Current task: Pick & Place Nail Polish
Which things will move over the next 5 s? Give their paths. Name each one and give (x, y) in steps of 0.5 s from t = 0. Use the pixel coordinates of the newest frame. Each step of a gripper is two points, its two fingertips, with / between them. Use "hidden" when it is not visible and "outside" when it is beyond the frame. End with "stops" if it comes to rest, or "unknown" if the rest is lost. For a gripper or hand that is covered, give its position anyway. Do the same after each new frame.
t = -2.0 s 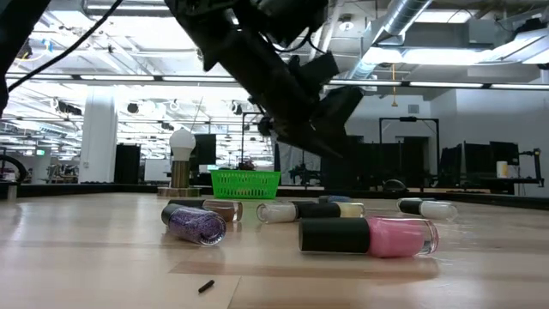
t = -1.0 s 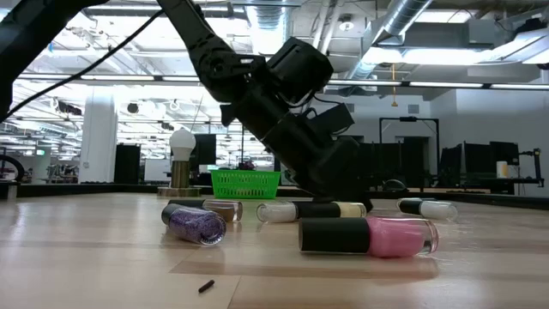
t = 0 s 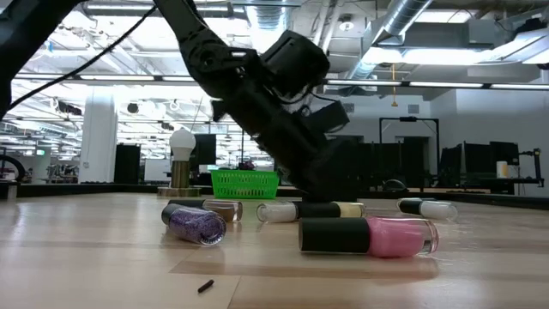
blue nail polish bottle: (326, 197) (275, 161) (242, 145) (238, 156) (239, 163) (240, 173) hidden hidden hidden hidden hidden
robot's left gripper: (341, 207)/(347, 208) (289, 138)/(294, 139) (250, 150)/(255, 151) (250, 159)/(253, 161) (249, 160)/(253, 162) (248, 154)/(255, 157) (258, 69)/(267, 64) (232, 15)/(240, 7) (227, 18)/(235, 10) stops
robot's right gripper: outside outside outside outside outside outside outside (426, 72)/(421, 79) (427, 146)/(413, 151) (432, 211)/(414, 211) (420, 217)/(416, 216)

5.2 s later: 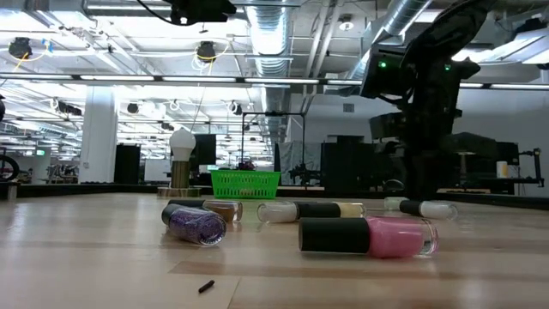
pale translucent nail polish bottle: (405, 204) (353, 190) (302, 176) (250, 161) hidden hidden hidden hidden hidden hidden hidden
white nail polish bottle with black cap: (428, 209) (428, 209) (428, 209) (428, 209) (428, 209) (428, 209) (428, 209) (428, 209) (416, 199) (387, 175) (358, 151)
robot's left gripper: (227, 20)/(235, 13) (225, 20)/(233, 10) outside outside outside outside outside stops
robot's right gripper: (417, 214)/(413, 213) (344, 137)/(344, 137) (263, 137)/(263, 137) (255, 165)/(256, 165) (256, 166)/(257, 165) (294, 109)/(297, 113) (382, 110)/(394, 117) (420, 176)/(434, 180) (409, 211)/(424, 213) (429, 225)/(433, 224) (362, 162)/(365, 164)

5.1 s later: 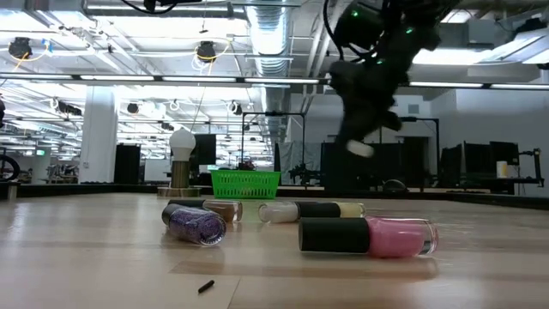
white nail polish bottle with black cap: (353, 146) (308, 150) (264, 154) (261, 159) (262, 166) (261, 167) hidden hidden hidden hidden hidden
robot's right gripper: (342, 147)/(345, 149) (268, 129)/(269, 130) (245, 152)/(247, 152) (256, 155)/(257, 155) (252, 163)/(254, 163) (250, 161)/(252, 161) (290, 73)/(289, 80) (393, 63)/(382, 75) (421, 111)/(385, 125) (379, 192)/(340, 196) (357, 232)/(324, 231)

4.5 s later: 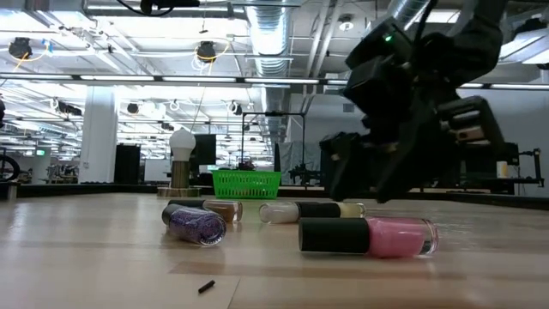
pale yellow nail polish bottle: (332, 211) (330, 211) (324, 211) (333, 191) (281, 150) (235, 133) (227, 152) (227, 156) (227, 156) hidden hidden
robot's left gripper: (199, 5)/outside (199, 7)/outside (199, 8)/outside (199, 8)/outside (199, 8)/outside (198, 9)/outside (198, 9)/outside (198, 9)/outside (198, 9)/outside (198, 9)/outside (203, 37)/(206, 23)
robot's right gripper: (379, 192)/(340, 196) (357, 232)/(324, 231) (349, 238)/(335, 237) (350, 211)/(339, 212) (262, 126)/(263, 128) (220, 136)/(223, 138) (222, 158)/(228, 159) (223, 159)/(229, 159) (222, 159)/(229, 159) (235, 100)/(242, 103) outside

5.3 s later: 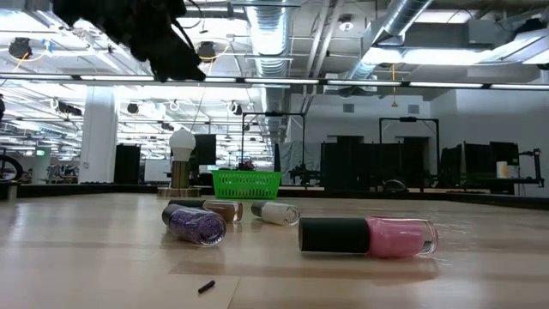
brown nail polish bottle: (206, 210) (206, 210) (206, 210) (206, 210) (215, 210) (222, 209) (223, 209) (223, 209) (226, 190) (229, 172) (235, 129)
robot's left gripper: (205, 77)/(200, 62) (217, 109)/(204, 92) (210, 142)/(189, 126) (213, 181)/(195, 171) (213, 216)/(203, 213) (206, 224)/(203, 223) (205, 225)/(203, 224) (209, 224)/(207, 223) (211, 223)/(210, 221) (217, 188)/(216, 186) (238, 115)/(240, 113)
robot's right gripper: outside outside outside outside outside (473, 4)/(473, 4) (440, 23)/(440, 23) (451, 54)/(451, 54) (442, 70)/(442, 70) stops

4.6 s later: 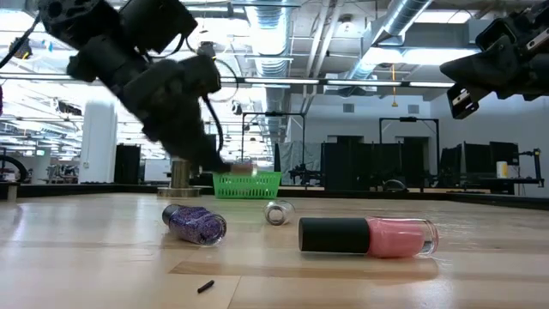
brown nail polish bottle: (230, 168) (236, 120) (250, 130) (252, 157) (251, 167) (252, 173) hidden hidden hidden hidden hidden
robot's left gripper: (224, 170)/(224, 168) (236, 114)/(238, 113) (250, 131)/(253, 131) (252, 159)/(255, 159) (248, 171)/(251, 172) (246, 161)/(256, 162) (282, 83)/(285, 72) (305, 82)/(291, 61) (307, 165)/(273, 162) (313, 208)/(281, 217) (303, 218)/(282, 223)

